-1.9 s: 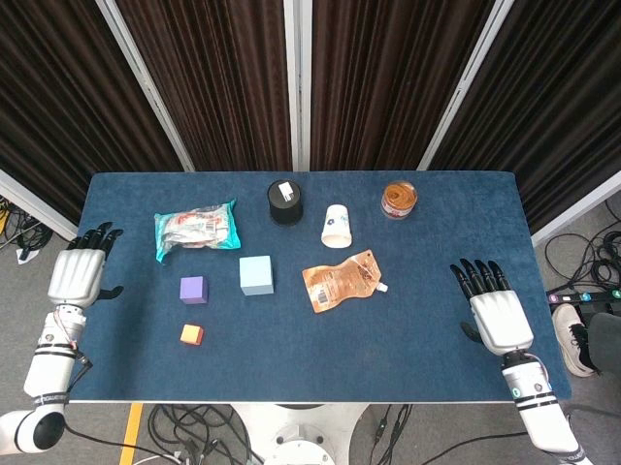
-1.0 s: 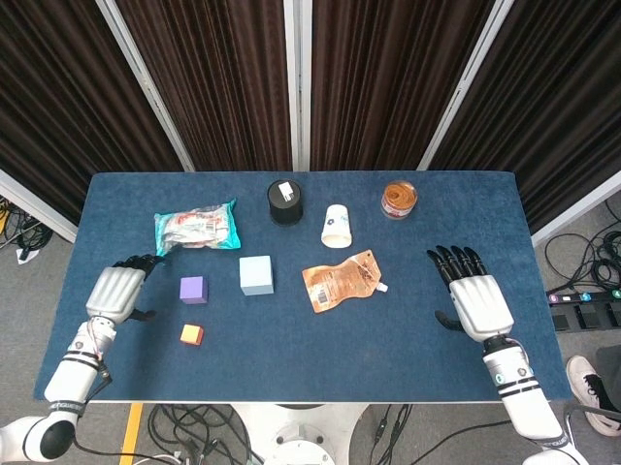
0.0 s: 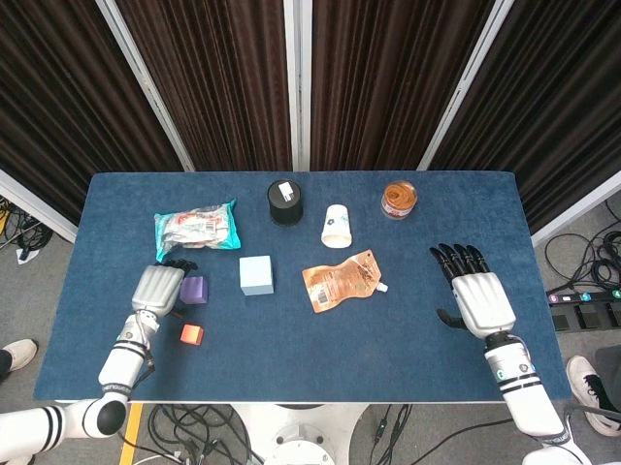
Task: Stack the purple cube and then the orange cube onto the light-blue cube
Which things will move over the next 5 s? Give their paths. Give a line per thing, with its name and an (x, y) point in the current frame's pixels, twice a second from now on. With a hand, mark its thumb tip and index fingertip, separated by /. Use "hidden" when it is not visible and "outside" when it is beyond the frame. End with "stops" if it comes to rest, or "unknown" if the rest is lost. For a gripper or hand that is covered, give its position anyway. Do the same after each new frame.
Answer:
purple cube: (194, 290) (194, 290) (194, 290) (190, 281) (202, 264) (227, 256) (236, 261) (245, 264) (253, 264) (254, 267) (255, 270)
left robot hand: (186, 311)/(197, 266) (190, 312)/(197, 273) (195, 300)/(199, 273) (191, 292)/(194, 265) (204, 275)/(205, 247) (230, 267)/(233, 239) (240, 272)/(241, 245) (249, 276)/(251, 249) (257, 276)/(259, 249) (258, 278)/(260, 252) (255, 283)/(263, 238)

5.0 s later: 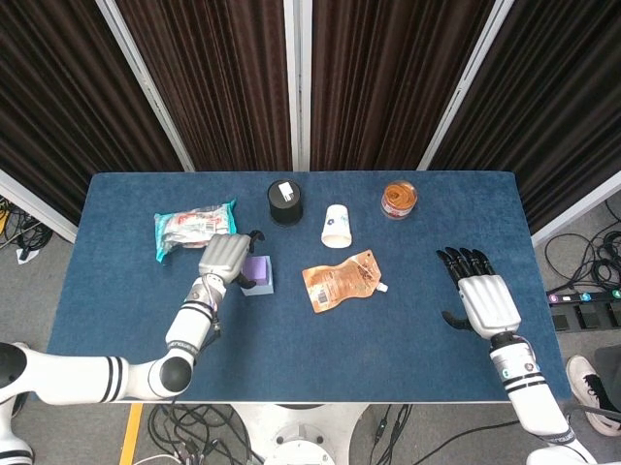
orange cube: hidden hidden (192, 334) (192, 334) (192, 334) (192, 334) (192, 334) (176, 310) (176, 272) (209, 255) (236, 256)
left robot hand: (255, 283)/(263, 238) (200, 294)/(203, 253) (165, 311)/(168, 274) (167, 339)/(180, 304) (181, 356)/(200, 323) (186, 345)/(198, 320) (188, 345)/(198, 323) (172, 321)/(179, 298) (173, 283)/(177, 258) (206, 266)/(211, 241) (232, 267)/(239, 242)
right robot hand: (442, 312)/(437, 251) (437, 327)/(434, 265) (436, 335)/(437, 272) stops

